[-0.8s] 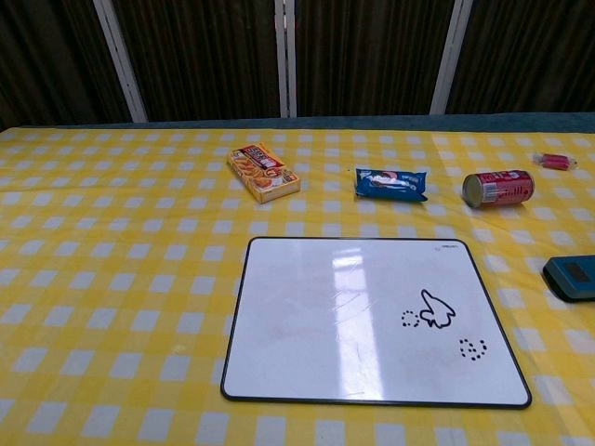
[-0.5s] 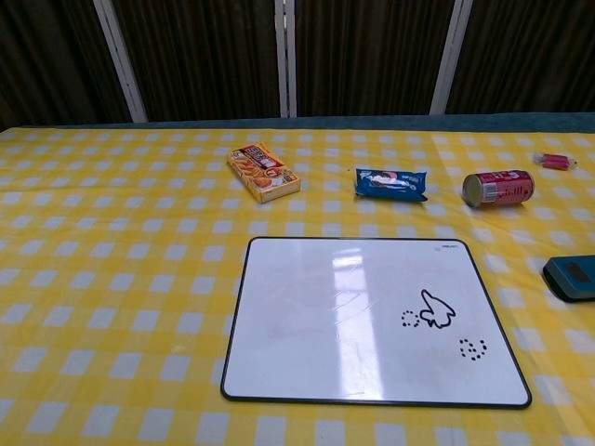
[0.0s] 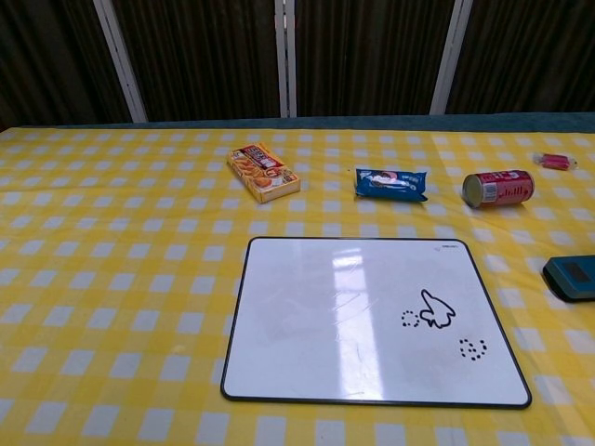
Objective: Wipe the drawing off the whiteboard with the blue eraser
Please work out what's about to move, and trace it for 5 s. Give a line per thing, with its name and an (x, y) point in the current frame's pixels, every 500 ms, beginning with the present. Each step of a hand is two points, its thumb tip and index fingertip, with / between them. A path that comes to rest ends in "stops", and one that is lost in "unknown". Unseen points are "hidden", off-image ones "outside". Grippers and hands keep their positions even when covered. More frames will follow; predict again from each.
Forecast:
blue whiteboard eraser: (589, 278) (589, 278) (590, 278) (584, 275) (531, 255) (449, 253) (408, 285) (447, 336) (452, 322) (446, 285) (468, 332)
five-fingered robot hand: outside outside (593, 306)/(568, 251) (593, 294)/(575, 255) (550, 275)/(520, 236) (470, 271)/(437, 234) (431, 297)/(392, 267) (475, 346)/(425, 314) (479, 332)/(430, 302) (469, 296)/(429, 266) (497, 342)/(446, 311)

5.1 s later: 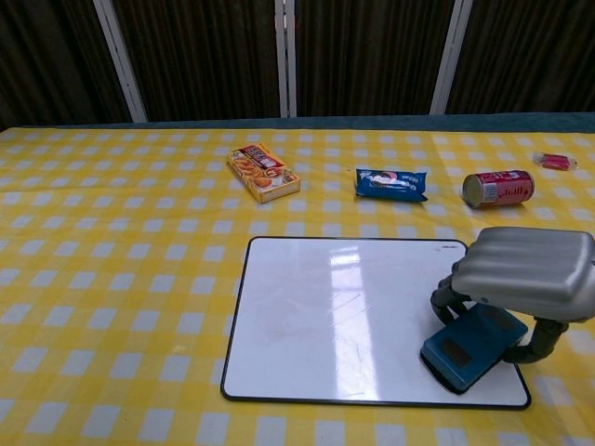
blue whiteboard eraser: (474, 346) (494, 370) (448, 307) (451, 327) (494, 387) (468, 334) (444, 279) (498, 324) (530, 350) (527, 290) (526, 256)
five-fingered robot hand: (505, 355)/(451, 324) (527, 376)/(469, 347) (474, 318)/(429, 287) (477, 337)/(430, 306) (528, 395)/(467, 362) (496, 346)/(446, 314) (468, 292)/(429, 260) (526, 336)/(475, 304) (565, 363)/(504, 324) (569, 309)/(502, 254) (572, 277)/(501, 212)

